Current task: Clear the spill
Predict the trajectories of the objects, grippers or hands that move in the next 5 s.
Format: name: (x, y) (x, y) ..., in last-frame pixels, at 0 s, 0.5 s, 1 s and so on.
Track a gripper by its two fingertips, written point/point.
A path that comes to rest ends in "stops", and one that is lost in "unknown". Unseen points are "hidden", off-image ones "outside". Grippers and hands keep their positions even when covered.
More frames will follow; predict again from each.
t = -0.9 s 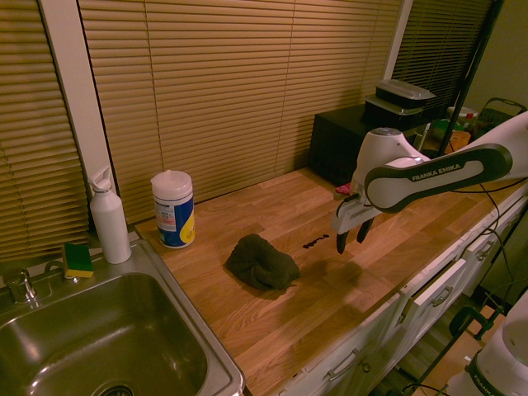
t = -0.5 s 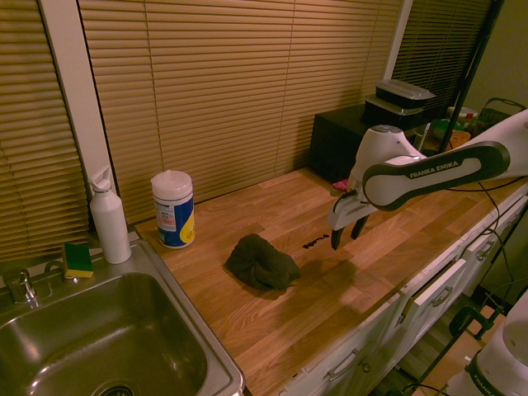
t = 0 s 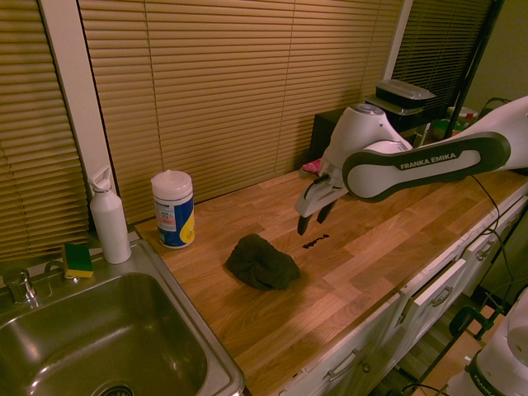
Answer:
dark green cloth: (262, 263) (262, 263) (262, 263) (262, 263) (262, 263) (266, 262) (281, 255) (297, 246) (316, 234) (331, 226) (329, 227)
gripper: (322, 220)/(304, 231) (281, 227)/(261, 240) (276, 245)/(255, 258) (271, 249)/(249, 263) (269, 249)/(254, 257) (270, 248)/(264, 251) (288, 243)/(284, 245) (307, 233)/(303, 235) (325, 224)/(320, 225) (346, 215)/(342, 215) (339, 213)/(335, 214)

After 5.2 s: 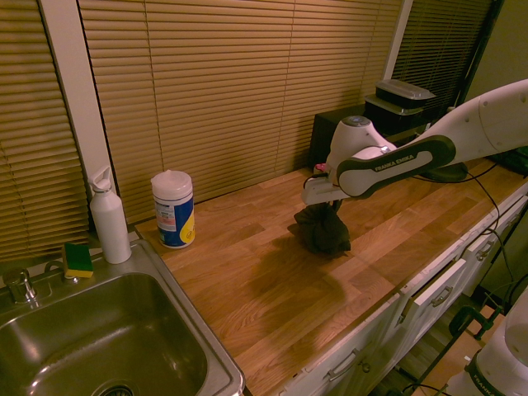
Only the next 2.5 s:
dark green cloth: (323, 229) (305, 241) (292, 247) (280, 253) (269, 259) (262, 262)
gripper: (331, 216)/(327, 217) (309, 228)/(305, 229) (305, 229)/(301, 230) (289, 233)/(284, 235) (269, 244)/(264, 247) (261, 248)/(257, 251)

